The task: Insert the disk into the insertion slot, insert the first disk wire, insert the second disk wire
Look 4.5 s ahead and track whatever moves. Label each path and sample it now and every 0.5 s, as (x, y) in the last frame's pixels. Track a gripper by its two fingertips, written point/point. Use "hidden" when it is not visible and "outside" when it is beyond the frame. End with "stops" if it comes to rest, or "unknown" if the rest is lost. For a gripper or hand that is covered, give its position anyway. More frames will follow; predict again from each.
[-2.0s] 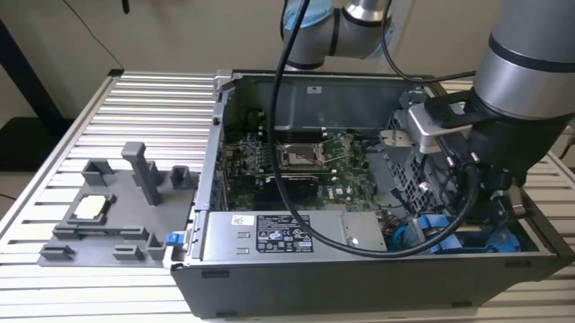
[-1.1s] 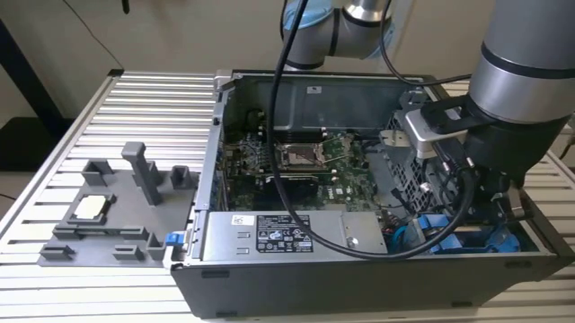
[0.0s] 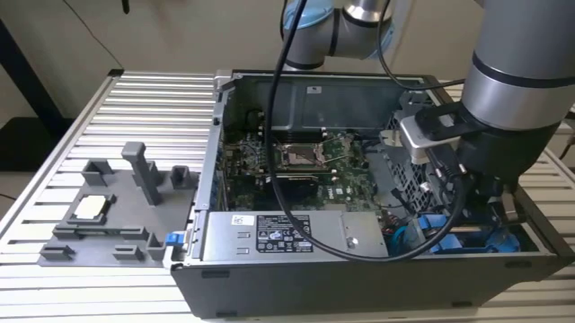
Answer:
gripper: (460, 211)/(462, 214) (459, 212)/(462, 216) (459, 213)/(461, 217) (458, 212)/(463, 221) (458, 213)/(464, 222) (459, 213)/(464, 222) (459, 211)/(465, 220) (458, 207)/(467, 222) (462, 202)/(471, 217) (469, 193)/(478, 208)

